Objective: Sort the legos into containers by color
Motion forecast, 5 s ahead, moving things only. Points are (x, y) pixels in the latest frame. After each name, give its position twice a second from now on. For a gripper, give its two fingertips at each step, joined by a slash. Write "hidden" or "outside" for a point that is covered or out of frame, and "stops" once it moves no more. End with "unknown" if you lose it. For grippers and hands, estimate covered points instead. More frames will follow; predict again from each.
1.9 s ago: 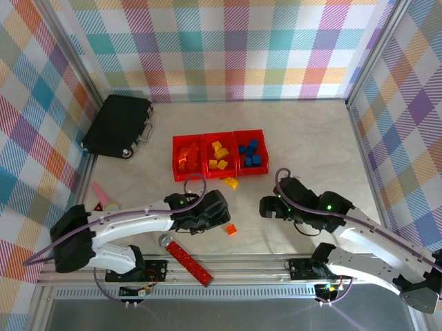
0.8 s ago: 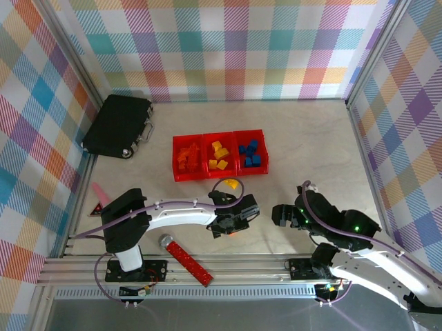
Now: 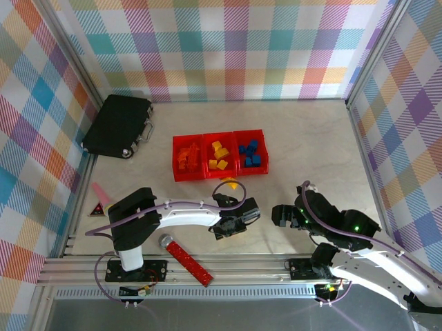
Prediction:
red three-compartment bin: (220, 155) (220, 155) (220, 155) (220, 155) (220, 155) (220, 155) (220, 155) (220, 155) (220, 155) (216, 152) (212, 148)
robot's left gripper: (223, 232)/(237, 227) (223, 233)/(235, 229) (225, 232)/(231, 230) (215, 210)/(222, 208) (171, 162)/(179, 160) (180, 150)/(187, 147) (178, 155)/(195, 150) (160, 168)/(183, 156) (152, 192)/(173, 178) (156, 201)/(175, 187) (166, 207)/(186, 194)
robot's right gripper: (276, 212)/(301, 213) (276, 212)/(301, 213) (275, 213)/(300, 213) (275, 213)/(300, 213) (273, 215)/(298, 215) (273, 215)/(298, 215) (269, 212)/(294, 211) (253, 189)/(276, 190) (245, 187)/(255, 186) (244, 180)/(251, 180) (237, 165)/(244, 164)

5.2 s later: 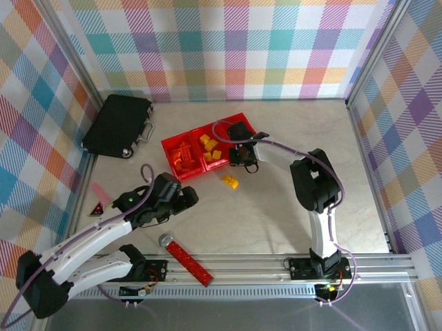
yellow curved lego brick: (230, 181) hidden hidden hidden hidden hidden hidden hidden (211, 144) hidden hidden
robot's left gripper: (171, 209)/(193, 198) (208, 199)/(231, 188) (215, 193)/(232, 178) (221, 190)/(236, 176) (223, 187)/(233, 178) (218, 185)/(225, 181) (216, 175)/(222, 172) (203, 144)/(210, 142) (203, 138)/(210, 136) (199, 143)/(216, 139) (161, 131)/(188, 128)
robot's right gripper: (234, 162)/(240, 162) (258, 155)/(272, 156) (282, 169)/(300, 172) (280, 174)/(298, 176) (281, 175)/(298, 177) (281, 177)/(298, 179) (282, 178)/(299, 180) (281, 180)/(298, 182) (283, 185)/(300, 188) (285, 190)/(303, 193) (288, 182)/(313, 186)

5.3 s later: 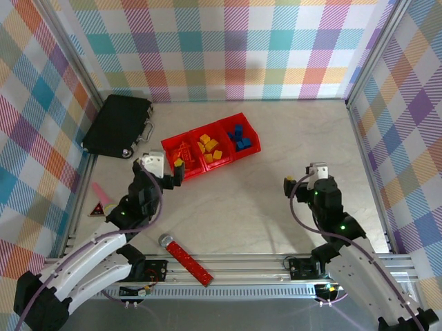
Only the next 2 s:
robot's left gripper: (148, 157)/(176, 159) (134, 164)/(161, 163) (142, 170)/(166, 170) (143, 161)/(166, 161) (142, 163)/(165, 161)
robot's right gripper: (290, 177)/(317, 176) (292, 177)/(318, 175) (285, 171)/(308, 166) (294, 156)/(317, 156) (292, 158)/(315, 158)

